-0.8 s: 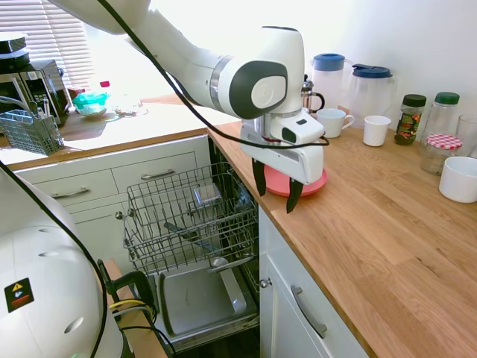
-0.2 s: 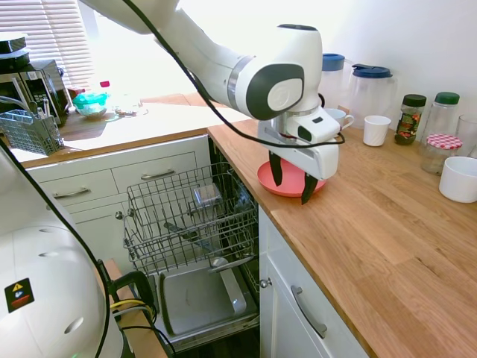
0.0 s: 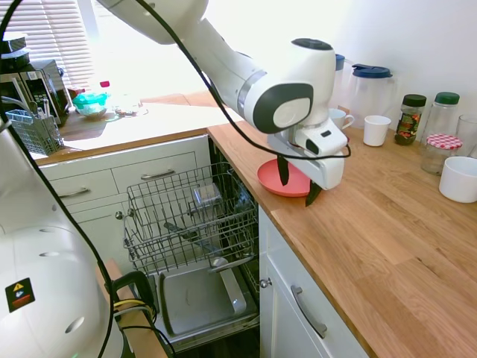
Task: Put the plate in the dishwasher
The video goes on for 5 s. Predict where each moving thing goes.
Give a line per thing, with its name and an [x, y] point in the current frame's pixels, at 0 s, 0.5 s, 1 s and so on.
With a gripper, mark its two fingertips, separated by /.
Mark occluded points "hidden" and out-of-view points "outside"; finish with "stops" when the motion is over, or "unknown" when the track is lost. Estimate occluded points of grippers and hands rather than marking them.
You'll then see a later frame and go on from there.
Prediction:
red plate: [292, 176] [292, 176] [289, 175] [285, 172] [281, 170] [282, 167] [247, 126] [190, 118] [184, 153] [170, 177] [169, 191]
robot gripper: [285, 185]/[307, 206] [293, 172]/[313, 194] [294, 175]/[309, 191] [295, 180]/[304, 189] [297, 182]/[300, 186] [303, 174]/[305, 178] [266, 116]/[269, 119] [204, 98]/[207, 99] [190, 129]/[192, 128] [168, 153]/[170, 151] [167, 167]/[169, 165]

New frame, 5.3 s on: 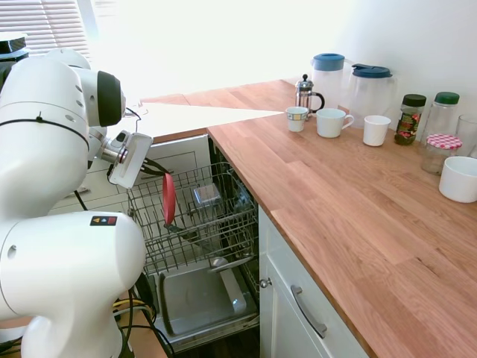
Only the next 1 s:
red plate: [168, 199] [168, 210] [165, 210]
robot gripper: [167, 175]/[169, 173] [162, 189]/[165, 186] [151, 192]/[158, 186]

